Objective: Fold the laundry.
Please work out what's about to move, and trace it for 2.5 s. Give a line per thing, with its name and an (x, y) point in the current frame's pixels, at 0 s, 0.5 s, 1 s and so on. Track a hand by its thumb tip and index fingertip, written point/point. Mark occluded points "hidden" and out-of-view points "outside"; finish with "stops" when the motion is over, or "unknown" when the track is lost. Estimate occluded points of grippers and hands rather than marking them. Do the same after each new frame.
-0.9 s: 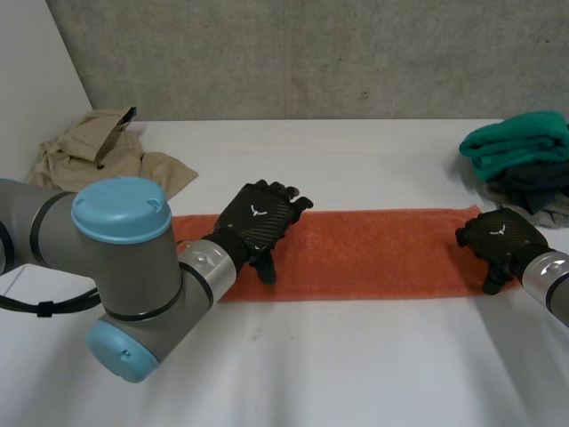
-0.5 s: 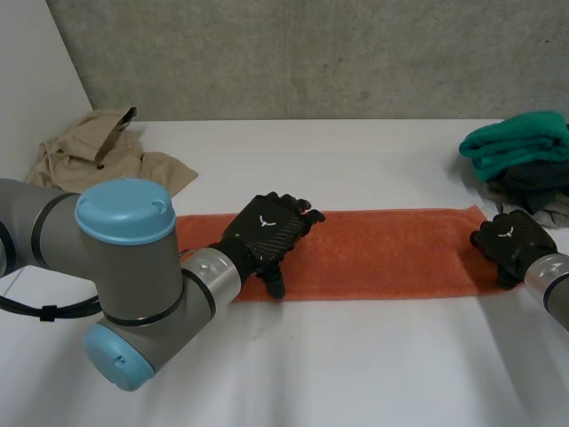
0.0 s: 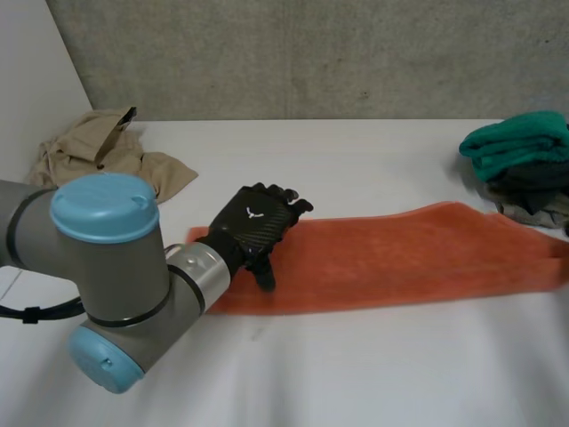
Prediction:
orange towel: (380, 262) (365, 258) (333, 265) (311, 270) (331, 272) (311, 278)
left robot hand: (269, 287)/(310, 207) (214, 210)/(240, 115) (240, 234)/(270, 143) (255, 262)/(284, 183) (209, 275)/(231, 193) (219, 252)/(241, 167)
right robot hand: outside (400, 213)/(364, 169) (386, 261)/(356, 196) (390, 302)/(372, 235) (405, 251)/(386, 212) (342, 263)/(307, 187)

